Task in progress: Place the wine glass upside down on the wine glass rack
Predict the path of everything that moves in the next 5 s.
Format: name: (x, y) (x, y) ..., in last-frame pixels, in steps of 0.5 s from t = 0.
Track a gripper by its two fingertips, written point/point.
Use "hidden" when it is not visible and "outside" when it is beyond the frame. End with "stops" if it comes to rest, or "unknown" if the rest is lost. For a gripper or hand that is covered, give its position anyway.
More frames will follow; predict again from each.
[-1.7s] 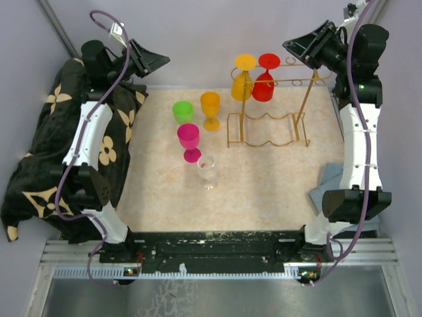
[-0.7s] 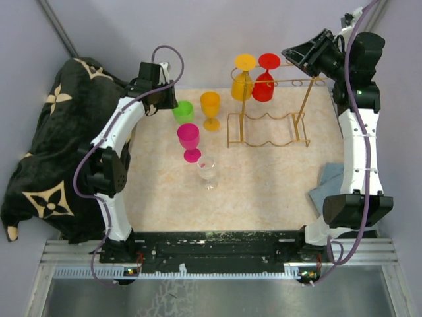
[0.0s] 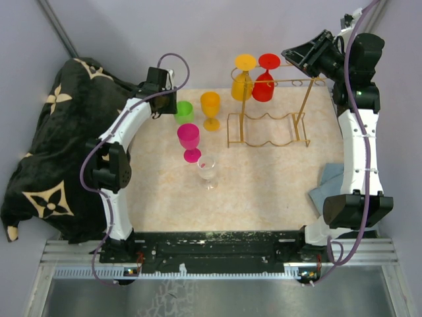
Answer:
green plastic wine glass: (184, 116) (181, 116) (177, 98) (182, 57) (192, 41) (192, 49) (193, 55) stops
robot's left gripper: (171, 112)/(177, 112) (172, 112)/(172, 112) (164, 97)/(164, 97) (163, 51)/(163, 51) (172, 38)/(172, 38) (180, 45)/(180, 45) (182, 49)/(182, 49) (188, 51)/(188, 51) (187, 47)/(187, 47) (190, 49)/(190, 49) (191, 50)/(189, 49)
robot's right gripper: (283, 52)/(287, 56) (283, 53)/(287, 56) (283, 52)/(287, 56) (283, 55)/(286, 58) (282, 55)/(285, 58) (272, 55)/(273, 57) (261, 57)/(259, 58) (245, 67)/(240, 66) (235, 70)/(229, 69) (232, 62)/(227, 61) (227, 60)/(227, 60)

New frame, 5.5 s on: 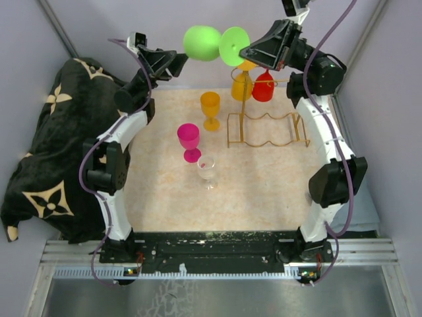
green plastic wine glass: (216, 45) (253, 25) (273, 16) (281, 31) (287, 41) (289, 51) (288, 59) (289, 61) (289, 61) (291, 57) (289, 65)
robot's left gripper: (186, 54)/(176, 51) (176, 56)/(166, 53) (176, 57)/(167, 54) (176, 58)/(168, 55) (176, 58)/(168, 55) (177, 59)/(168, 56) (177, 59)/(168, 56) (178, 61)/(169, 58) stops
robot's right gripper: (239, 51)/(239, 51) (268, 31)/(268, 31) (280, 22)/(280, 22) (286, 33)/(286, 33) (291, 38)/(291, 38) (292, 47)/(292, 47) (291, 54)/(291, 54) (291, 55)/(291, 55) (292, 54)/(292, 54) (295, 50)/(295, 50) (294, 55)/(294, 55)

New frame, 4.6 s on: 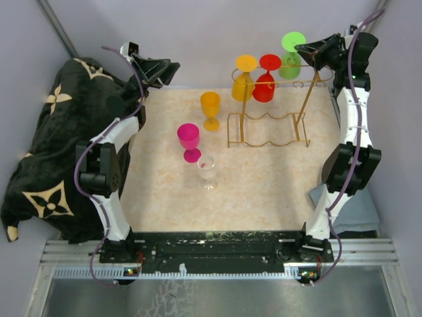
green plastic wine glass: (291, 56) (289, 65) (289, 67) (288, 68) (288, 69) (288, 70) (289, 71) (290, 69) (289, 74) (287, 78) (288, 80)
robot's right gripper: (296, 48)/(296, 48) (294, 55)/(294, 56) (294, 57)/(294, 57) (294, 59)/(294, 59) (294, 59)/(294, 59) (294, 58)/(294, 58) (295, 58)/(295, 58) (297, 56)/(297, 56) (296, 61)/(296, 62) stops

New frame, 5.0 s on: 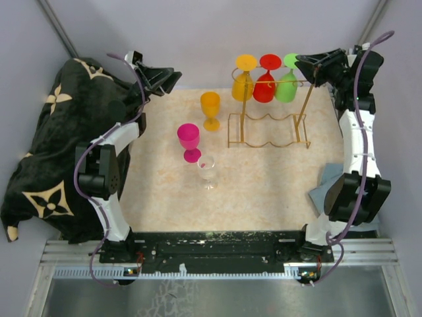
orange plastic wine glass: (210, 110) (210, 110) (210, 110) (210, 110) (210, 110) (210, 111) (210, 112) (197, 94) (190, 42) (192, 44) (194, 50)
robot's left gripper: (179, 72)/(173, 68) (177, 70)/(176, 66) (191, 88)/(197, 86) (194, 98)/(202, 97) (196, 100)/(205, 99) (199, 102)/(203, 102) (200, 101)/(200, 101) (186, 87)/(186, 87) (169, 38)/(169, 38) (158, 33)/(158, 33) (176, 45)/(176, 45)
robot's right gripper: (297, 57)/(297, 62) (300, 52)/(300, 56) (301, 55)/(301, 59) (301, 58)/(301, 61) (300, 61)/(300, 65) (300, 61)/(301, 65) (299, 64)/(300, 68) (299, 64)/(300, 68) (299, 63)/(300, 67) (299, 60)/(300, 63) (284, 56)/(284, 58)

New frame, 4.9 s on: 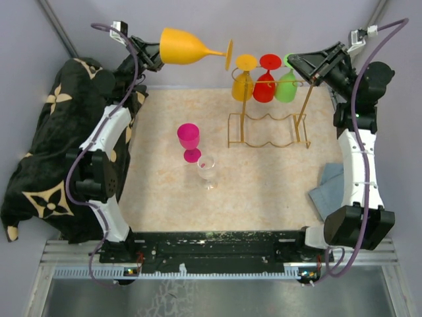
orange plastic wine glass: (193, 49) (198, 55) (203, 54) (202, 53) (202, 55) (231, 45) (277, 26) (298, 18) (316, 28) (317, 36) (315, 48)
robot's left gripper: (176, 44)/(176, 44) (185, 48)/(185, 48) (191, 49)/(191, 49) (192, 48)/(192, 48) (195, 50)/(188, 48) (184, 56)/(176, 53) (181, 59)/(174, 56) (181, 61)/(174, 58) stops
robot's right gripper: (288, 56)/(288, 58) (265, 56)/(264, 58) (252, 56)/(247, 57) (233, 58)/(232, 59) (231, 58)/(231, 58) (254, 45)/(253, 45) (292, 27)/(291, 27) (308, 19)/(308, 19) (324, 26)/(324, 26) (325, 33)/(325, 34) (321, 43)/(321, 43)

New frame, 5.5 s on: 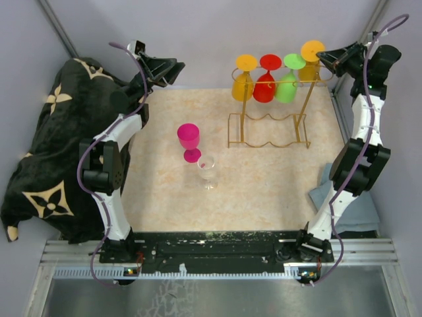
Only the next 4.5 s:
orange plastic wine glass: (311, 61) (313, 63) (313, 64) (314, 67) (314, 70) (317, 76) (311, 78) stops
robot's left gripper: (183, 63)/(176, 59) (183, 63)/(176, 60) (183, 64)/(177, 60) (184, 66)/(177, 62) (184, 67)/(177, 63) (183, 66)/(177, 63) (183, 67)/(177, 63) (184, 70)/(178, 66) (180, 79)/(180, 74) (171, 108)/(178, 105)
robot's right gripper: (317, 55)/(317, 55) (318, 56)/(318, 56) (319, 57)/(319, 57) (322, 57)/(322, 58) (321, 61)/(321, 62) (323, 61)/(323, 63) (322, 65)/(323, 68) (326, 65)/(326, 69) (328, 58)/(329, 61) (320, 59)/(321, 62)

